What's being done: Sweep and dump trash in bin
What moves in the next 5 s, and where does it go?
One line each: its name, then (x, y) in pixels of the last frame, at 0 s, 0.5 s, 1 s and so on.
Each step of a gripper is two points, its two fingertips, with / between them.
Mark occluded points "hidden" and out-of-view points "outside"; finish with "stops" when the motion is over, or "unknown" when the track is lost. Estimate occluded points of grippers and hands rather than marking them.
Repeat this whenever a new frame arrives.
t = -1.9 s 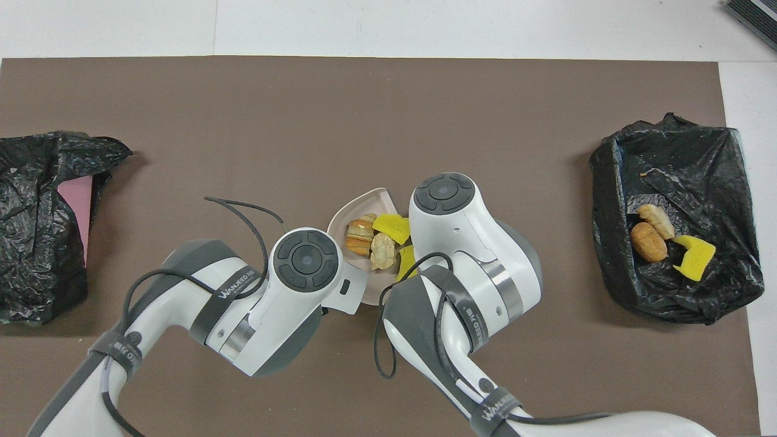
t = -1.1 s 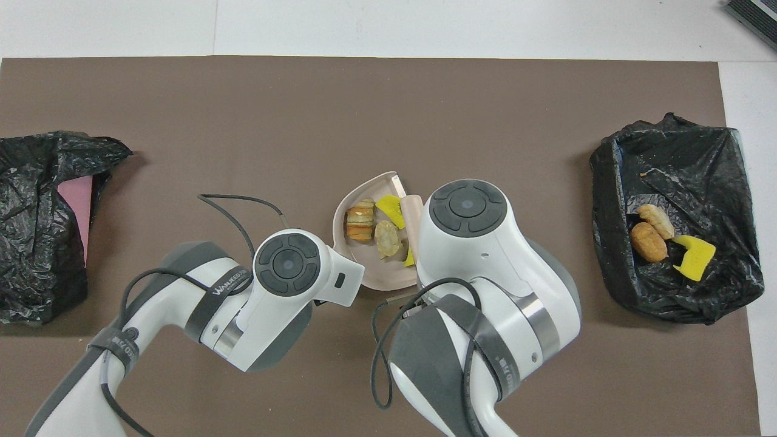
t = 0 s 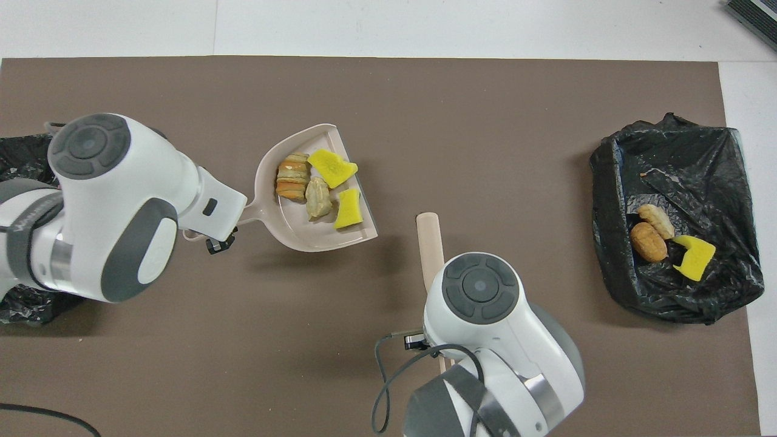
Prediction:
beige dustpan: (299, 192) (227, 191) (129, 212) (22, 230) (6, 223) (2, 200) hidden hidden (70, 221) (150, 207) (228, 198)
beige hand brush: (435, 295) (420, 333) (451, 335) (457, 341) (415, 350) (378, 367) stops
striped orange pastry: (293, 177) (228, 175) (138, 190) (8, 201) hidden hidden (4, 200) (4, 203) hidden hidden hidden
pale bread piece: (318, 198) (246, 201) (151, 219) (9, 234) hidden hidden (11, 233) (10, 234) hidden hidden hidden
lumpy yellow sponge piece: (333, 168) (267, 171) (175, 194) (30, 214) (7, 208) (22, 204) (32, 206) (32, 206) hidden hidden hidden
rectangular yellow sponge piece: (348, 208) (266, 217) (164, 241) (21, 266) hidden (8, 258) (13, 265) (10, 265) (10, 265) hidden hidden
robot's left gripper: (227, 227)/(222, 212) (147, 220)/(146, 204) (47, 229)/(48, 212) outside outside outside outside outside outside (96, 273)/(78, 264) (205, 261)/(186, 257)
robot's right gripper: (450, 343)/(436, 344) (430, 378)/(417, 379) (459, 378)/(446, 378) (470, 384)/(457, 385) (413, 400)/(400, 402) (387, 417)/(374, 418) (388, 418)/(375, 419) (398, 403)/(365, 404) (414, 327)/(369, 321) (511, 238)/(463, 217) (621, 206)/(560, 193)

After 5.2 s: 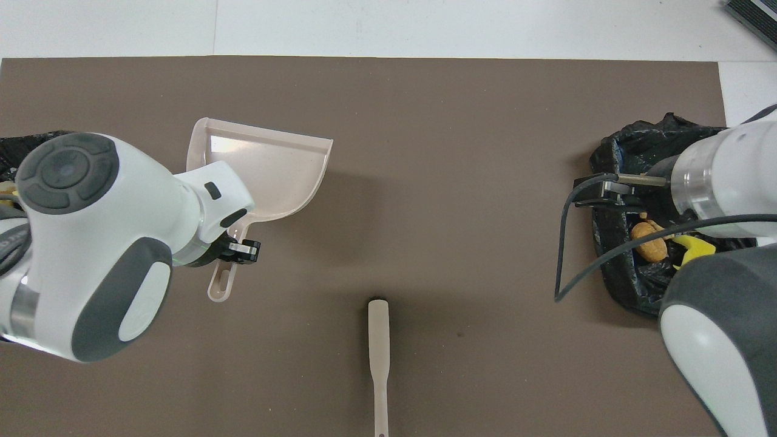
beige dustpan: (256, 193) (324, 191) (357, 199) (367, 197) stops
robot's left gripper: (244, 254)/(226, 251) (327, 243)/(311, 242) (361, 246)/(346, 245) (381, 232)/(349, 235) (370, 209)/(324, 216) (309, 181)/(261, 186) (202, 170)/(150, 168) (148, 176)/(92, 174) (121, 181)/(58, 176) (118, 179)/(55, 176) (110, 177)/(45, 175)
robot's right gripper: (649, 211)/(583, 200) (700, 207)/(630, 191) (700, 200)/(631, 184) (709, 217)/(640, 204) stops

